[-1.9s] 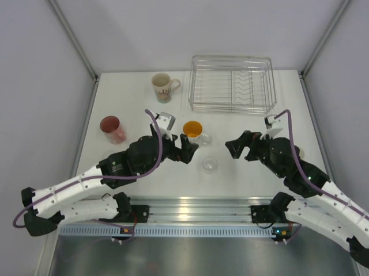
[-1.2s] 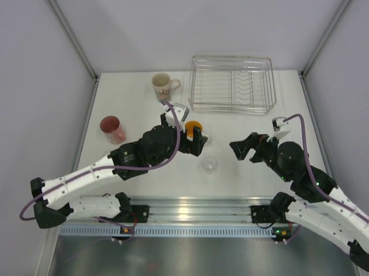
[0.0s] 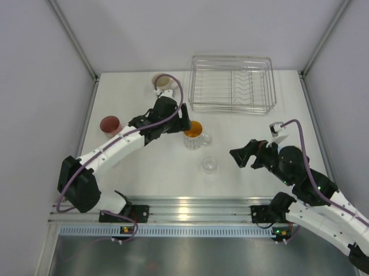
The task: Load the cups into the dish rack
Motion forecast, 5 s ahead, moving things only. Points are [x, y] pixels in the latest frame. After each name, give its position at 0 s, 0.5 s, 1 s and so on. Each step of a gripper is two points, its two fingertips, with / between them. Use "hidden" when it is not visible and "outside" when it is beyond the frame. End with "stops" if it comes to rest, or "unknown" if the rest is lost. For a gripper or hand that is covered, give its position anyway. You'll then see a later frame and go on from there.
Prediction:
white floral mug with orange interior: [194, 135] [194, 135] [196, 139] [190, 136] [186, 135] [193, 131] [194, 128] [191, 127] [190, 127] [194, 124] [209, 98]
robot's left gripper: [174, 127]/[191, 124] [178, 134]/[193, 132] [185, 136]/[188, 136] [178, 140]/[179, 140] [173, 132]/[175, 132] [183, 126]/[184, 127] [183, 121]/[184, 122] [181, 121]/[182, 122] [180, 120]/[180, 121] [182, 124]/[187, 131] [172, 124]/[184, 127]
robot's right gripper: [231, 150]/[248, 147] [233, 151]/[250, 148] [232, 151]/[249, 148] [224, 155]/[241, 151] [213, 156]/[227, 150] [199, 150]/[206, 145] [189, 152]/[192, 147] [184, 151]/[185, 148] [183, 146]/[183, 145] [186, 144]/[186, 144] [196, 123]/[197, 123]

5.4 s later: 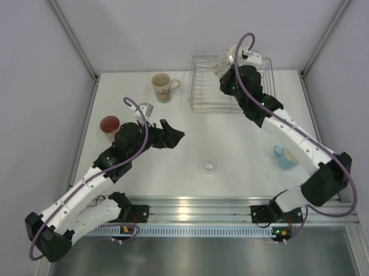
white floral mug with orange interior: [228, 62] [223, 62] [224, 70] stops
robot's left gripper: [167, 131]/[183, 133] [166, 135]/[182, 136] [168, 137]/[183, 138] [170, 144]/[185, 143] [170, 142]/[184, 142] [170, 142]/[184, 142] [169, 142]/[184, 141] [168, 139]/[183, 138] [161, 121]/[180, 122] [138, 116]/[157, 111] [109, 128]/[123, 120]
robot's right gripper: [221, 79]/[224, 80] [217, 75]/[220, 75] [222, 85]/[225, 85] [220, 80]/[223, 80] [222, 80]/[225, 80] [224, 81]/[227, 81] [222, 76]/[227, 76] [223, 70]/[233, 70] [221, 95]/[231, 95] [229, 126]/[238, 125] [228, 132]/[237, 131]

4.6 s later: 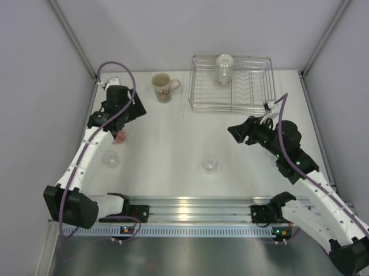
pink patterned mug: [114, 130] [114, 130] [114, 130] [118, 133] [125, 115] [148, 106] [173, 109] [177, 108] [176, 107] [178, 111] [194, 113]
robot's left gripper: [124, 117]/[142, 109] [110, 130]/[124, 122] [114, 130]/[125, 124] [122, 127]/[124, 127] [129, 111]/[130, 110] [146, 101]/[147, 101] [173, 110]/[174, 111] [177, 110]/[177, 110] [176, 112]/[177, 112] [178, 115]/[181, 120] [175, 118]/[181, 126]
robot's right gripper: [229, 128]/[238, 126] [229, 133]/[238, 131] [229, 133]/[238, 131] [228, 133]/[237, 132] [221, 132]/[231, 131] [189, 133]/[197, 134] [173, 126]/[177, 128] [172, 122]/[174, 124] [171, 126]/[171, 126] [172, 129]/[172, 130] [185, 128]/[185, 129]

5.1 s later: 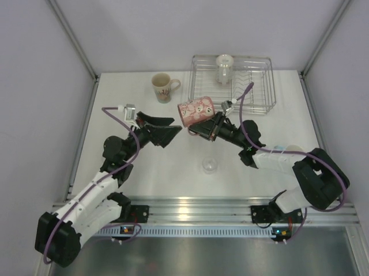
pink patterned mug: [196, 113] [214, 102] [223, 67] [223, 81] [223, 82] [223, 87] [223, 88] [224, 88] stops
robot's left gripper: [174, 118]/[181, 126] [159, 124]/[173, 128] [153, 124]/[168, 126] stops
robot's right gripper: [189, 126]/[190, 127] [207, 114]/[208, 115] [217, 82]/[219, 82] [220, 94]/[222, 95] [220, 93]/[223, 93] [220, 98]/[223, 98] [221, 98]/[223, 98] [223, 99]/[225, 99] [223, 97]/[227, 97] [226, 99]/[228, 99] [226, 99]/[232, 99]

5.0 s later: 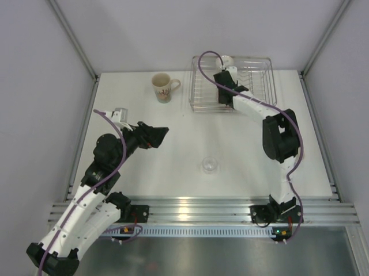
light blue mug: [290, 157] [290, 157] [290, 157] [290, 157] [290, 157] [290, 158] [290, 155] [276, 140] [248, 124] [219, 122] [203, 120]
robot's left gripper: [153, 127]/[167, 128] [153, 128]/[168, 127] [153, 128]/[168, 127] [152, 128]/[167, 128] [153, 130]/[168, 129] [154, 131]/[170, 130] [156, 131]/[170, 130] [163, 131]/[175, 131] [181, 130]/[189, 129] [196, 126]/[200, 131] [201, 130]/[205, 135]
robot's right gripper: [226, 99]/[232, 99] [226, 93]/[234, 93] [267, 100]/[273, 107] [298, 134]/[300, 145] [299, 144]/[301, 154] [294, 144]/[295, 151] [292, 148]/[292, 149] [279, 130]/[280, 132] [246, 119]/[246, 119] [219, 119]/[219, 119] [205, 117]/[205, 117]

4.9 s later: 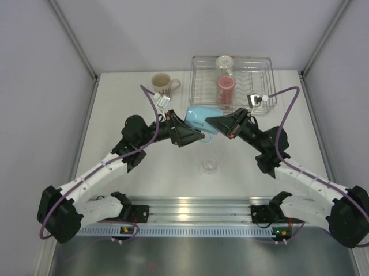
light blue mug: [204, 121] [200, 115] [200, 115] [200, 117] [202, 116] [201, 110] [203, 88] [210, 83] [208, 72] [207, 73] [205, 72]
robot's left gripper: [201, 130]/[204, 135] [205, 132]/[207, 137] [207, 133]/[208, 134] [208, 132]/[209, 132] [209, 132]/[209, 133] [207, 125]/[208, 125] [200, 101]/[203, 102] [204, 93]/[207, 94] [202, 81]/[205, 82] [202, 86]/[205, 86] [201, 81]/[204, 81]
robot's right gripper: [206, 118]/[206, 118] [202, 114]/[202, 114] [203, 114]/[202, 114] [203, 115]/[202, 115] [203, 119]/[202, 118] [221, 124]/[218, 122] [231, 128]/[242, 129] [242, 133]/[258, 136] [244, 133]/[260, 135] [242, 134]/[259, 135] [241, 135]/[258, 136]

